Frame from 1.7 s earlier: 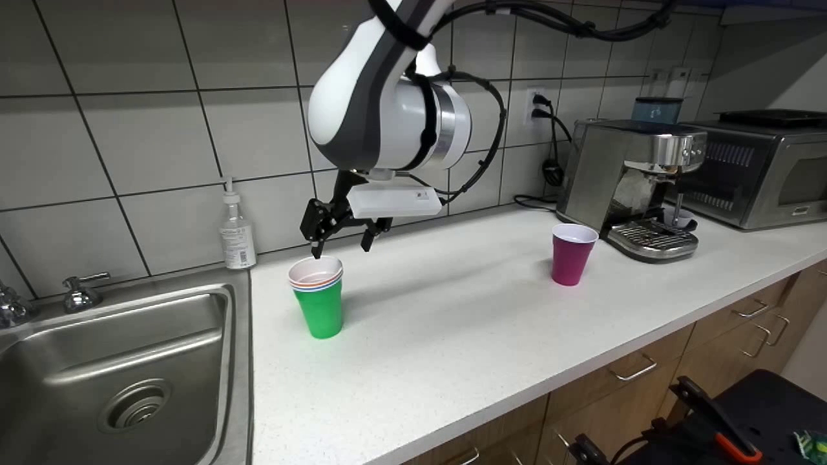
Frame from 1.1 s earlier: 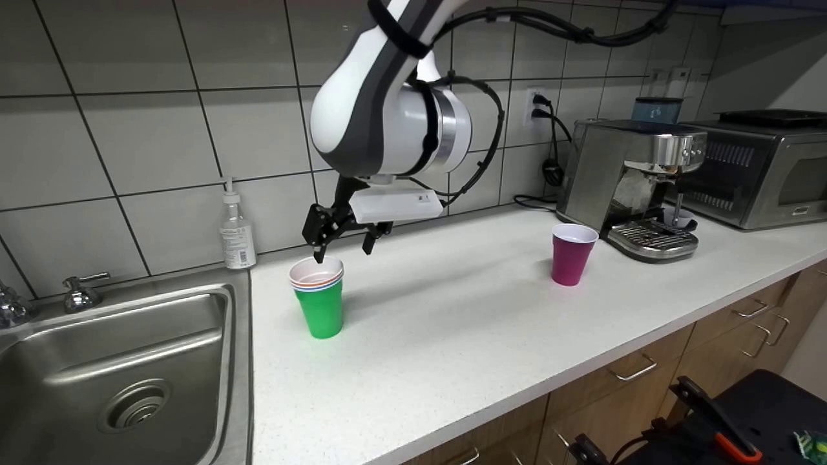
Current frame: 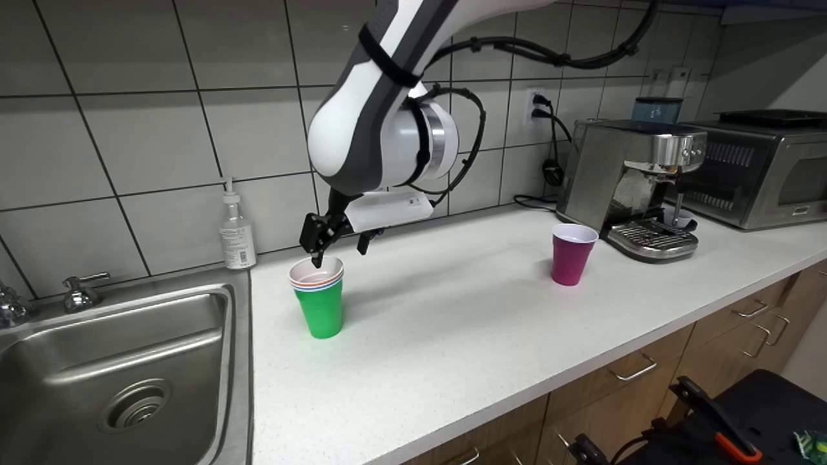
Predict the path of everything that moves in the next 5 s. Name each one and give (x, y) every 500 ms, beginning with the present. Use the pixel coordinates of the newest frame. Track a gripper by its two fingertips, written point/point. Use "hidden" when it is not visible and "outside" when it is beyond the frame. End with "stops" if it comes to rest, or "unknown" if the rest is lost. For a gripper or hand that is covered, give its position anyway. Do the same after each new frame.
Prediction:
stack of cups with green outer cup: (319, 297) (319, 297) (319, 297) (320, 296) (320, 293) (320, 290) (326, 287) (345, 287) (369, 273) (394, 256) (420, 240)
gripper: (358, 251)/(318, 265) (358, 258)/(319, 273) (354, 264)/(321, 277) (343, 271)/(332, 276) (337, 272)/(335, 273) (335, 266)/(333, 267) (344, 266)/(341, 266) (362, 264)/(359, 265) (389, 258)/(386, 259) (415, 240)/(412, 240) (439, 222)/(437, 222)

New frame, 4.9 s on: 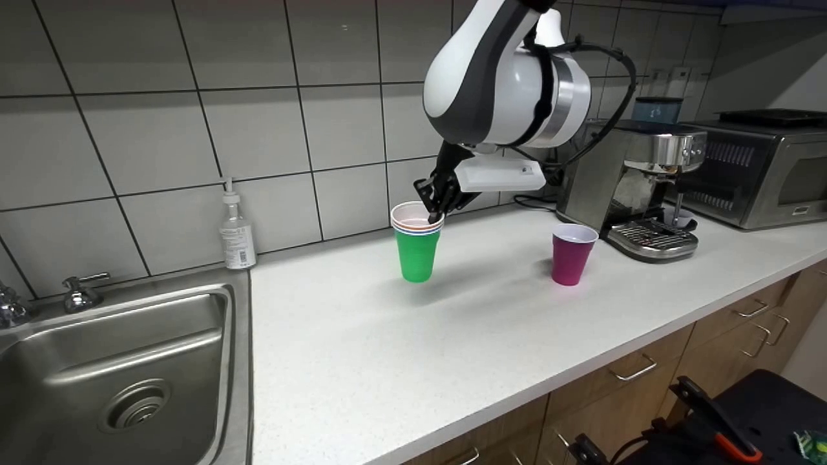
stack of cups with green outer cup: (416, 242) (448, 226) (481, 211) (511, 199) (530, 195) (546, 190) (563, 186) (578, 186) (583, 191) (584, 195) (582, 200)
gripper: (435, 224)/(432, 224) (469, 210)/(467, 210) (500, 189)/(498, 189) (528, 183)/(526, 183) (550, 181)/(547, 181) (564, 176)/(562, 176) (581, 171)/(579, 171) (598, 172)/(595, 172) (606, 175)/(604, 175) (604, 180)/(601, 181) (602, 185)/(600, 185)

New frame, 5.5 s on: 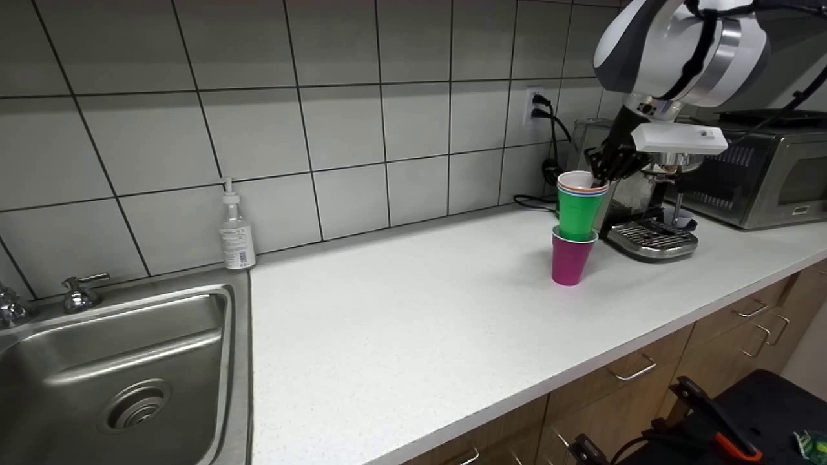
stack of cups with green outer cup: (579, 208) (576, 215) (574, 224) (573, 230) (572, 234) (572, 239) (571, 246) stops
gripper: (599, 192)/(596, 192) (597, 200)/(594, 200) (596, 210)/(593, 210) (594, 216)/(591, 216) (593, 222)/(590, 221) (594, 227)/(591, 227) (600, 228)/(585, 227) (612, 225)/(575, 223) (606, 214)/(567, 212) (598, 211)/(562, 212) (590, 218)/(556, 222)

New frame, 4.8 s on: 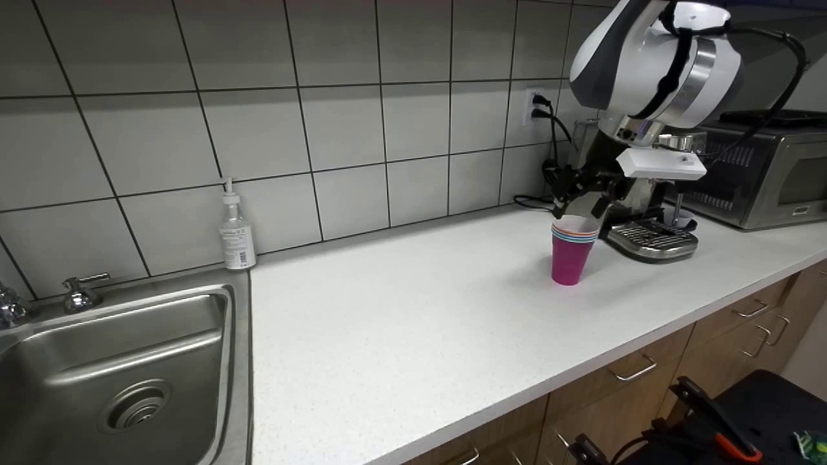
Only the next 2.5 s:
gripper: (594, 215)/(559, 218) (580, 222)/(547, 228) (565, 226)/(528, 229) (562, 233)/(523, 233) (559, 239)/(519, 237) (559, 239)/(519, 237)

